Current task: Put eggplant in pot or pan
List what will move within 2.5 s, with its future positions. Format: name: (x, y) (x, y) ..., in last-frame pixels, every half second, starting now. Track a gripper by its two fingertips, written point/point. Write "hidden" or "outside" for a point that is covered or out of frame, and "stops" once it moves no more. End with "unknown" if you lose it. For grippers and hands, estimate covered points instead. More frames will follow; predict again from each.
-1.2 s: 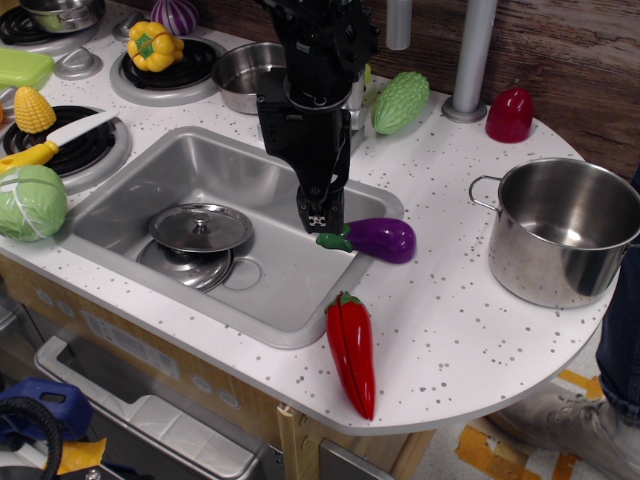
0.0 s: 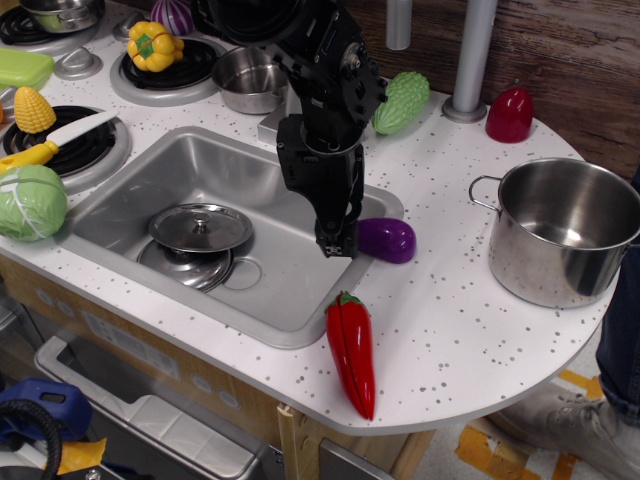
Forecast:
purple toy eggplant: (372, 239) (376, 236) (380, 234) (386, 221) (408, 189) (452, 136)
black robot gripper: (337, 256)/(349, 224) (341, 256)/(353, 227) (344, 255)/(357, 231) (350, 242)/(362, 220) (371, 208)/(384, 188) (414, 156)/(427, 137)

